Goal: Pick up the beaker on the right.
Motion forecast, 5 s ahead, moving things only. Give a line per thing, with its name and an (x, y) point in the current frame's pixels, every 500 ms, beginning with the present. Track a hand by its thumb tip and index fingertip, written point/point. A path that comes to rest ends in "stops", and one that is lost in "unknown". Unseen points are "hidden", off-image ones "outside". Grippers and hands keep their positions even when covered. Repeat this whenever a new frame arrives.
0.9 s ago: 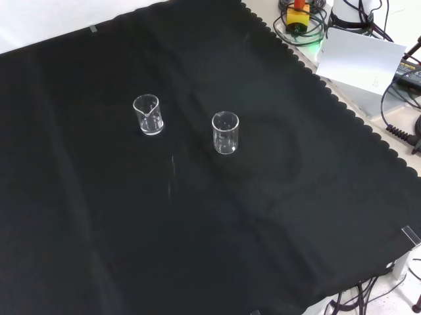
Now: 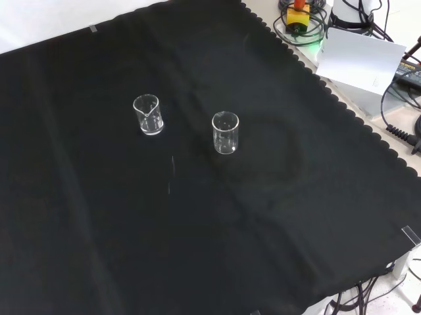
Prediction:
white robot hand: outside outside outside outside (156, 56)/(114, 52) (158, 84)/(112, 82) (161, 88)/(115, 88) (163, 92)/(117, 95) (164, 98)/(119, 101) (164, 104)/(121, 106) (163, 106)/(120, 109)

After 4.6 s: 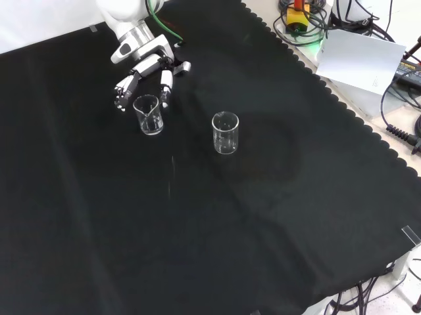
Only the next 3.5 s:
clear glass beaker: (149, 116) (147, 116) (145, 116) (147, 116) (148, 119) (150, 122) (147, 113) (141, 97)
white robot hand: (164, 105)/(121, 108) (163, 106)/(120, 109) (161, 108)/(118, 110) (166, 111)/(123, 115) (166, 116)/(126, 120) (167, 121)/(130, 126) (162, 113)/(131, 117) (157, 99)/(123, 99)

